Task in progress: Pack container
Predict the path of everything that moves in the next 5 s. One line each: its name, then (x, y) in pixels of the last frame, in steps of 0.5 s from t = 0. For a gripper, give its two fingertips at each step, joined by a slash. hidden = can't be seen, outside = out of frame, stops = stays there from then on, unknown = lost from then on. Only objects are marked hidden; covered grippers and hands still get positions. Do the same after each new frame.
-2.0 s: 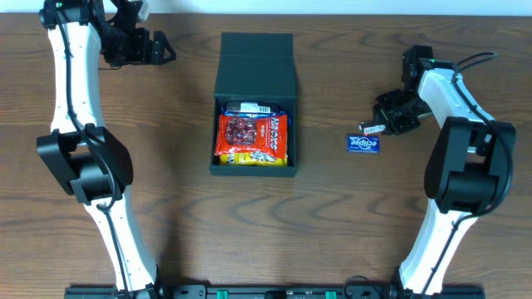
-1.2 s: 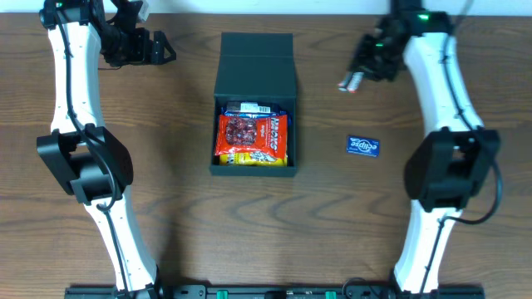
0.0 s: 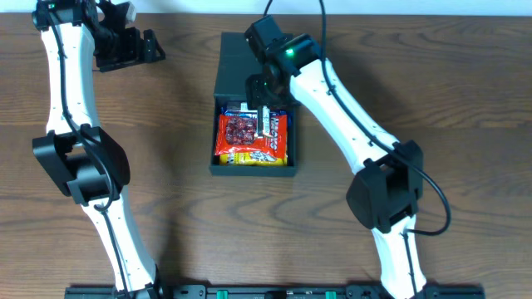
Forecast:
green-wrapped candy bar: (263, 109) (263, 110) (263, 110) (263, 111) (265, 114) (265, 115) (263, 116) (261, 117) (259, 117) (251, 121) (249, 122)
robot's right gripper: (252, 104)/(280, 103) (254, 115)/(277, 112) (259, 115)/(270, 112) (260, 118)/(268, 109) (251, 118)/(261, 100) (256, 116)/(267, 99) (256, 129)/(266, 110) (257, 126)/(262, 116) (258, 124)/(261, 118) (240, 131)/(243, 123) (240, 137)/(249, 115)

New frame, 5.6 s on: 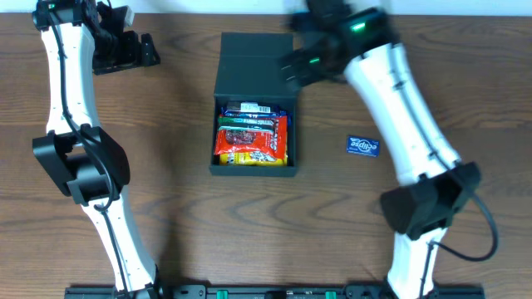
blue Eclipse gum pack: (363, 146) (363, 146) (363, 146) (363, 146) (363, 144) (363, 143) (362, 142) (336, 109) (307, 104) (286, 130) (285, 134)
robot's right gripper: (285, 78)/(319, 67) (337, 121)/(363, 149) (341, 131)/(357, 161) (351, 124)/(363, 155) (353, 130)/(364, 159) (356, 137)/(362, 154) (357, 139)/(362, 151) (351, 106)/(360, 116) (287, 105)/(301, 106) (273, 143)/(286, 141) (271, 135)/(295, 134)

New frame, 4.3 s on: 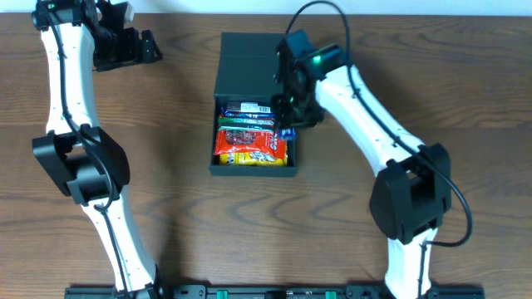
dark green box with hinged lid: (254, 105) (254, 105) (255, 105) (257, 105) (258, 105) (258, 105) (258, 105) (258, 105) (258, 104) (257, 97) (256, 85)
robot's left gripper: (127, 61)/(161, 56) (127, 61)/(161, 56) (127, 61)/(161, 56) (127, 62)/(161, 56) (163, 59)/(180, 57) (195, 55)/(195, 55) (213, 85)/(214, 84) (217, 83)/(217, 83) (222, 77)/(223, 77) (219, 64)/(220, 64) (213, 47)/(214, 47)
robot's right gripper: (277, 129)/(290, 128) (277, 137)/(291, 136) (268, 133)/(297, 133) (282, 78)/(306, 83) (320, 61)/(333, 66) (320, 97)/(320, 97) (313, 95)/(313, 95) (304, 87)/(304, 87) (287, 81)/(287, 81) (289, 70)/(289, 70) (290, 43)/(290, 43)

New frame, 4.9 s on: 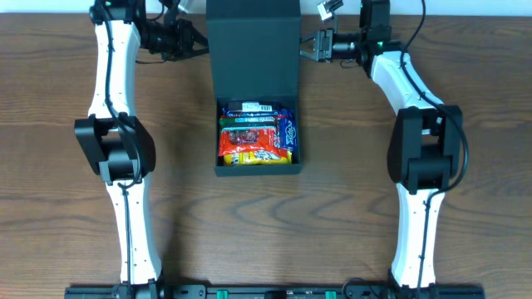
dark green box with hinged lid: (256, 86) (255, 86) (256, 105) (258, 135) stops
robot's left gripper: (215, 48)/(215, 48) (210, 39)/(210, 39) (209, 33)/(210, 34) (212, 36)/(213, 37) outside outside (151, 116)/(155, 117) (129, 149)/(183, 171) (118, 153)/(174, 173) (116, 163)/(166, 165) (127, 189)/(169, 183)
robot's right gripper: (289, 46)/(289, 46) (296, 32)/(296, 32) (303, 57)/(303, 57) (312, 57)/(312, 57) outside (366, 23)/(366, 23) (382, 86)/(389, 83) (345, 153)/(383, 147) (343, 164)/(381, 161) stops

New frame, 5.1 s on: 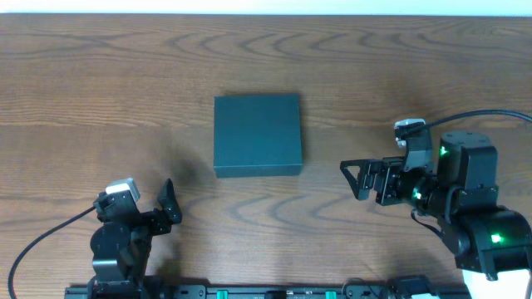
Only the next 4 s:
robot's left gripper: (128, 191)/(169, 184) (135, 195)/(174, 189) (141, 199)/(179, 193) stops
robot's right gripper: (342, 164)/(381, 161) (342, 164)/(381, 161) (342, 164)/(381, 161) (345, 163)/(385, 160) (348, 165)/(390, 161) (342, 189)/(379, 182) (345, 185)/(383, 176) (340, 188)/(378, 175) (340, 188)/(378, 175)

